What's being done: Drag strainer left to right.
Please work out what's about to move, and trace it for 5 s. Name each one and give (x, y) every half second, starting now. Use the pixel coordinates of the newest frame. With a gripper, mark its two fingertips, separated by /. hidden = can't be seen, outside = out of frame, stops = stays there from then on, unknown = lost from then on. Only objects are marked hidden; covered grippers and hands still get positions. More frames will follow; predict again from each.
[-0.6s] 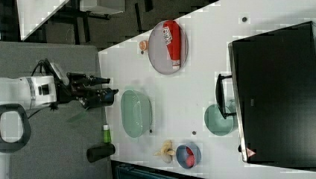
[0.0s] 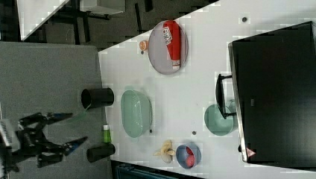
green oval strainer: (136, 113) (136, 113) (136, 113) (137, 113) (137, 113) (138, 112) (139, 112) (141, 112) (149, 111) (158, 109) (168, 108)
robot gripper: (73, 115)/(87, 137) (86, 115)/(96, 136) (100, 116)/(105, 134) (113, 113)/(116, 131) (125, 109)/(128, 127) (138, 105)/(140, 123) (143, 103)/(144, 122) (145, 101)/(146, 122) (154, 100)/(155, 121) (164, 98)/(165, 119) (175, 95)/(175, 118)

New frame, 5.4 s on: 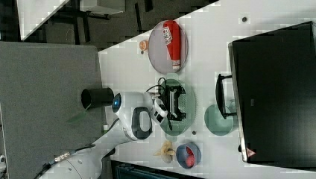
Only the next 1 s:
robot gripper: (186, 92)/(186, 116) (174, 95)/(176, 117) (163, 98)/(166, 119)

